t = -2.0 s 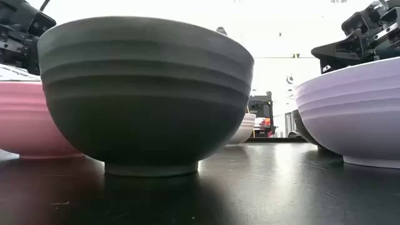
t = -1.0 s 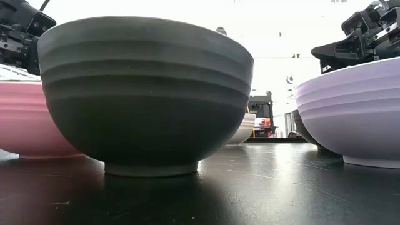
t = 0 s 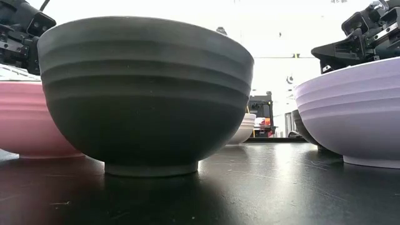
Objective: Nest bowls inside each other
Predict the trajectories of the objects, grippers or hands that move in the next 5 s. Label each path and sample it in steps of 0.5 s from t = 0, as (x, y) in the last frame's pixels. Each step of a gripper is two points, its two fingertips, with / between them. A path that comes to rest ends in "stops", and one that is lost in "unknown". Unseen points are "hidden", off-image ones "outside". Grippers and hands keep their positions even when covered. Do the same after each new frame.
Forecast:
left gripper: (81, 65)/(84, 66) (81, 65)/(84, 66) (81, 65)/(84, 66) (81, 65)/(84, 66) (81, 65)/(84, 66) (81, 64)/(83, 65) (81, 56)/(84, 58) (83, 35)/(86, 36) (81, 0)/(84, 0) (95, 10)/(96, 12) (96, 2)/(96, 3)
right gripper: (311, 51)/(312, 53) (311, 51)/(312, 53) (311, 51)/(312, 53) (311, 51)/(312, 53) (311, 51)/(312, 53) (311, 51)/(312, 53) (311, 46)/(312, 48) (313, 30)/(312, 34) (315, 9)/(311, 18) (299, 19)/(299, 31) (302, 23)/(301, 35)

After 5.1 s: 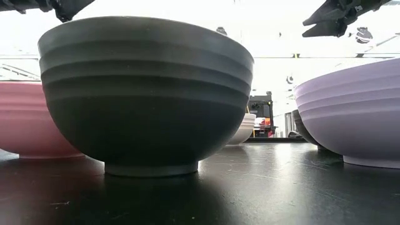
left gripper: (95, 0)/(96, 0) (93, 0)/(94, 0) (104, 0)/(105, 1) (104, 0)/(106, 2) stops
right gripper: (303, 24)/(302, 36) (316, 34)/(318, 44) (317, 74)/(327, 80) (321, 83)/(333, 90) (332, 94)/(345, 97) (338, 105)/(351, 106) (335, 113)/(348, 113) (329, 117)/(341, 118) (332, 122)/(342, 123) (332, 123)/(341, 125) (331, 123)/(335, 124)

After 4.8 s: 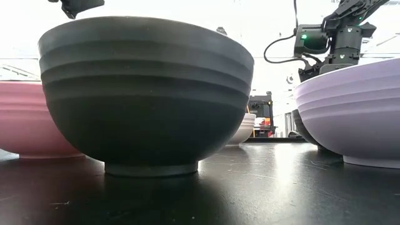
black bowl: (332, 128) (326, 128) (307, 112) (287, 91) (268, 74) (249, 64) (235, 68) (224, 80) (223, 81) (221, 88) (223, 101)
left gripper: (104, 1)/(104, 4) (103, 2)/(104, 6) (103, 5)/(104, 8) (102, 7)/(103, 9) (102, 7)/(103, 10) stops
right gripper: (331, 123)/(337, 124) (330, 123)/(333, 124) (310, 108)/(312, 109) (293, 88)/(295, 90) (278, 75)/(280, 77) (262, 69)/(264, 70) (246, 73)/(248, 74) (229, 84)/(232, 86) (227, 86)/(230, 87) (224, 92)/(227, 93) (222, 102)/(225, 103)

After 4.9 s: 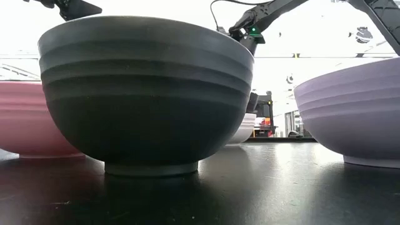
black bowl: (222, 100) (227, 108) (226, 111) (224, 112) (223, 112) (223, 115) (241, 116) (253, 107) (251, 116) (251, 114) (253, 109)
white bowl: (227, 128) (229, 128) (227, 122) (226, 123) (225, 123) (225, 125) (242, 124) (251, 126) (251, 124) (252, 123) (255, 125)
right gripper: (221, 101)/(224, 102) (225, 106)/(227, 108) (223, 109)/(226, 110) (223, 109)/(225, 110) (222, 109)/(224, 110) (227, 112)/(229, 114) (244, 114)/(246, 115) (256, 106)/(259, 107) (254, 114)/(256, 115) (254, 113)/(256, 114) (255, 109)/(258, 110)

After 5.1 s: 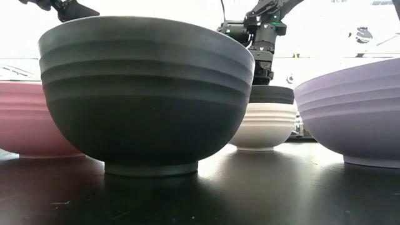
left gripper: (99, 13)/(99, 16) (99, 14)/(99, 17) (99, 13)/(99, 16) (99, 13)/(99, 16) (98, 13)/(98, 16) (98, 13)/(98, 16) (98, 14)/(98, 17) (98, 14)/(98, 17) (98, 14)/(98, 17) (97, 9)/(97, 13) (96, 4)/(96, 7)
right gripper: (256, 108)/(258, 109) (254, 106)/(257, 107) (255, 106)/(257, 107) (255, 107)/(258, 108) (254, 108)/(258, 109) (254, 109)/(259, 110) (249, 109)/(257, 111) (241, 97)/(249, 102) (233, 27)/(233, 36) (254, 21)/(251, 30) (283, 33)/(278, 43)

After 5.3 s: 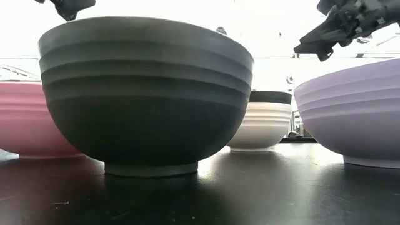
left gripper: (95, 1)/(96, 4) (94, 0)/(94, 3) (97, 3)/(97, 7) (99, 5)/(99, 8) (101, 13)/(100, 18) (122, 13)/(115, 21) (129, 34)/(118, 41) (131, 60)/(117, 65) (128, 86)/(113, 89) (125, 103)/(109, 105) (123, 112)/(107, 113)
right gripper: (300, 41)/(294, 50) (308, 38)/(299, 47) (313, 51)/(305, 60) (317, 54)/(308, 62) (317, 53)/(308, 62) (316, 58)/(307, 66) (315, 62)/(306, 70) (313, 66)/(304, 74) stops

